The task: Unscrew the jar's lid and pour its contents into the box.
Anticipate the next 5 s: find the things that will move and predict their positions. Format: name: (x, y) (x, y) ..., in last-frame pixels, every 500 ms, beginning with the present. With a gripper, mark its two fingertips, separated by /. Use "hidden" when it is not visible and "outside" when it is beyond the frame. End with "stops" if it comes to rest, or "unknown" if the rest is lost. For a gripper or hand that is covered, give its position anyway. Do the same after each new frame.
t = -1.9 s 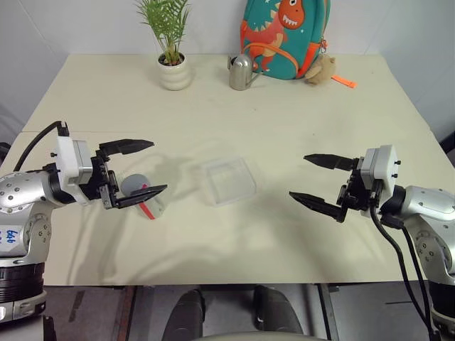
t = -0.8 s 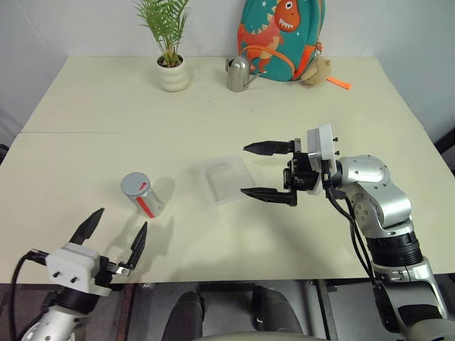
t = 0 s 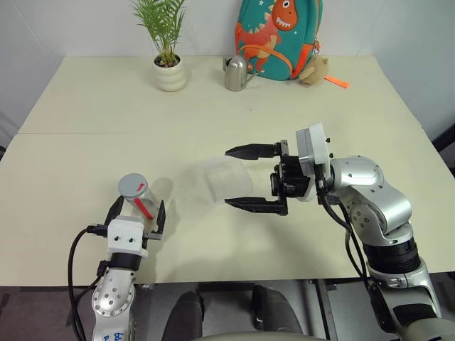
silver can-shaped jar with red stripe: (142, 200) (143, 200) (143, 199) (161, 177) (174, 174) (185, 177) (191, 182) (196, 190) (198, 189) (199, 176) (201, 166)
gray lid with red arrow: (133, 186) (137, 187) (136, 186) (152, 164) (167, 161) (181, 162) (187, 167) (196, 175) (198, 171) (197, 155) (197, 143)
left gripper: (122, 195)/(163, 200) (125, 193)/(157, 191) (128, 187)/(158, 186) (153, 169)/(179, 181) (170, 167)/(192, 184) (184, 170)/(203, 189) (192, 172)/(209, 193) (199, 175)/(211, 202) (200, 171)/(212, 200) (199, 161)/(215, 184) (199, 153)/(218, 172)
right gripper: (225, 153)/(224, 200) (225, 153)/(224, 200) (223, 154)/(222, 200) (208, 131)/(200, 176) (194, 131)/(184, 174) (181, 138)/(171, 178) (176, 148)/(173, 182) (178, 160)/(188, 194) (176, 155)/(190, 191) (173, 133)/(177, 174) (176, 116)/(174, 160)

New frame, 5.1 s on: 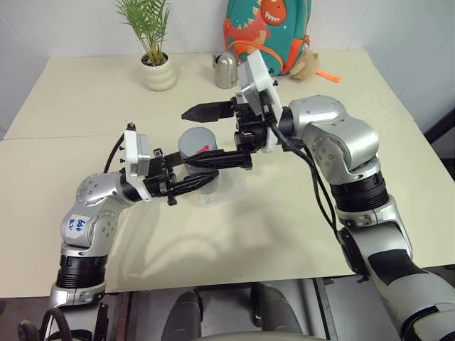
gray lid with red arrow: (198, 143) (193, 147) (193, 144) (197, 142) (198, 142) (198, 144) (198, 147) (199, 146) (199, 147) (198, 146) (238, 108)
right gripper: (181, 117)/(181, 161) (223, 102)/(223, 138) (203, 104)/(205, 146) (194, 111)/(193, 152) (193, 114)/(192, 155) (188, 116)/(186, 157) (183, 119)/(180, 159) (187, 119)/(184, 158) (193, 121)/(192, 160) (187, 129)/(187, 157) (232, 94)/(228, 116)

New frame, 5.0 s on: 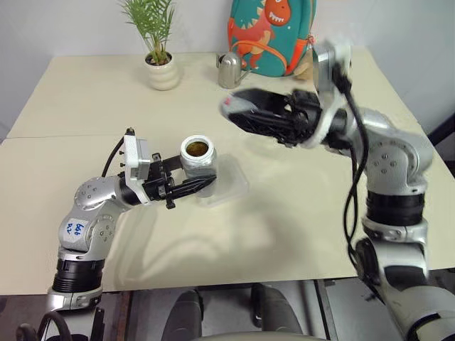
silver can-shaped jar with red stripe: (201, 167) (189, 152) (186, 147) (184, 136) (186, 125) (204, 113) (212, 120) (200, 113) (158, 117) (118, 137) (85, 156)
gray lid with red arrow: (238, 108) (285, 158) (284, 170) (285, 171) (287, 171) (291, 172) (291, 172) (290, 171) (287, 171) (285, 170) (283, 170)
left gripper: (198, 156)/(217, 176) (187, 143)/(205, 161) (184, 140)/(203, 156) (187, 126)/(199, 146) (195, 111)/(198, 135) (211, 113)/(219, 111) (220, 125)/(227, 120) (206, 120)/(211, 105) (162, 124)/(166, 105) (117, 140)/(133, 133) (78, 157)/(108, 160)
right gripper: (232, 94)/(228, 116) (287, 148)/(274, 161) (301, 150)/(281, 165) (290, 148)/(274, 173) (273, 152)/(263, 185) (266, 154)/(256, 186) (265, 153)/(253, 184) (264, 153)/(253, 184) (263, 155)/(253, 186) (262, 157)/(253, 189) (262, 158)/(253, 192)

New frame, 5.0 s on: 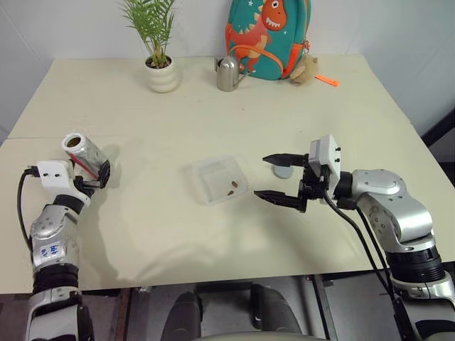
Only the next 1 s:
left gripper: (78, 157)/(108, 160) (71, 185)/(103, 200) (150, 168)/(167, 199)
right gripper: (262, 158)/(253, 192) (264, 163)/(258, 197) (286, 164)/(278, 197)

